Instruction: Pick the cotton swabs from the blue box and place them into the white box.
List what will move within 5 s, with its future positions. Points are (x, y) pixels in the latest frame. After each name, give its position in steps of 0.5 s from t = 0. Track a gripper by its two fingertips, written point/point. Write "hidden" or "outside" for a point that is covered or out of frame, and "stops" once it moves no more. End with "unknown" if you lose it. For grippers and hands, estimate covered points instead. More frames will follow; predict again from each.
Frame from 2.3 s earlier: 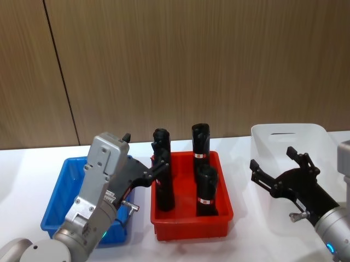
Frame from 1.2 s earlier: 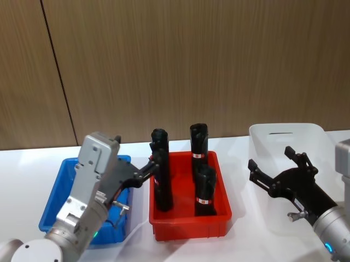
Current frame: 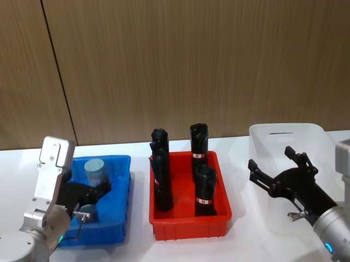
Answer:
cotton swab jar with blue lid: (87, 207) (87, 207) (87, 207) (87, 207) (85, 207) (88, 197) (94, 181) (102, 165) (122, 159) (141, 157) (150, 164)
robot's left gripper: (70, 177)/(104, 183) (66, 191)/(99, 195) (67, 198)/(99, 201) (67, 202)/(99, 204) (72, 202)/(97, 203) (74, 195)/(95, 197) (79, 174)/(100, 178) (93, 151)/(113, 160) (114, 141)/(133, 154) (138, 140)/(154, 156) (158, 144)/(172, 163)

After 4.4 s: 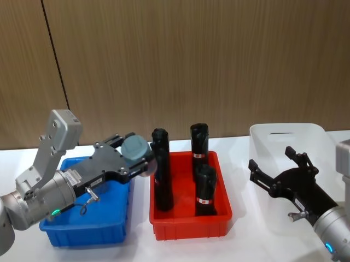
cotton swab jar with blue lid: (139, 156) (148, 163) (157, 170) (166, 177) (167, 181) (168, 185) stops
robot's left gripper: (133, 139)/(150, 155) (155, 143)/(169, 162) (161, 148)/(175, 168) (162, 158)/(175, 177) (163, 164)/(176, 183) (164, 166)/(177, 185) stops
robot's right gripper: (251, 161)/(287, 148) (251, 161)/(287, 149) (251, 161)/(287, 148) (251, 161)/(287, 148) (251, 161)/(287, 148) (248, 162)/(283, 149) (236, 169)/(268, 150) (220, 182)/(246, 157) (204, 198)/(226, 168) (192, 208)/(212, 176) (180, 216)/(199, 183)

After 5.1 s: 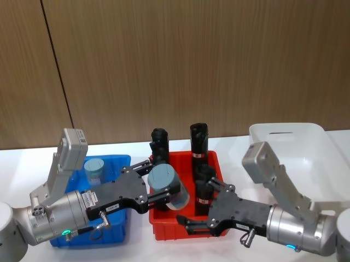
cotton swab jar with blue lid: (168, 187) (168, 187) (170, 187) (169, 186) (171, 185) (177, 182) (183, 180) (216, 162) (256, 144) (280, 140) (299, 171)
robot's right gripper: (178, 217)/(197, 184) (167, 217)/(185, 182) (163, 211)/(181, 177) (164, 205)/(178, 178) (165, 203)/(176, 181) (165, 203)/(177, 180) (175, 197)/(187, 176) (210, 179)/(223, 162) (249, 157)/(265, 143) (275, 152)/(291, 141) (282, 157)/(304, 145)

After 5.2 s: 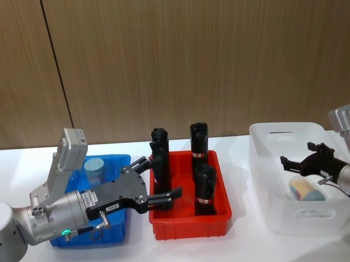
robot's left gripper: (161, 163)/(180, 192) (160, 161)/(181, 189) (156, 156)/(181, 181) (150, 151)/(178, 173) (141, 146)/(173, 166) (130, 141)/(165, 158) (126, 139)/(162, 156) stops
robot's right gripper: (282, 158)/(308, 145) (278, 159)/(305, 145) (267, 161)/(295, 147) (258, 162)/(288, 148) (252, 162)/(286, 148) (251, 161)/(287, 149) (251, 161)/(287, 148) (248, 164)/(282, 150) (234, 177)/(265, 161) (224, 185)/(251, 168) (212, 190)/(237, 173)

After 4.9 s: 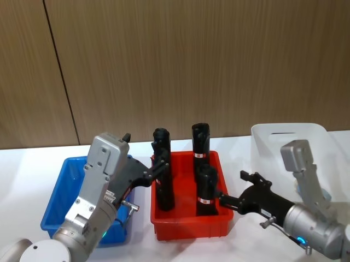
black roll with red label: (206, 193) (206, 193) (205, 192) (204, 192) (203, 192) (211, 171) (234, 132) (262, 113) (279, 120) (288, 133) (285, 150)
robot's right gripper: (214, 190)/(239, 173) (205, 190)/(229, 172) (196, 188)/(219, 169) (191, 185)/(209, 170) (194, 178)/(203, 170) (200, 156)/(209, 149) (228, 111)/(238, 106) (264, 90)/(275, 85) (284, 96)/(294, 92) (285, 114)/(295, 111) (278, 126)/(299, 119)

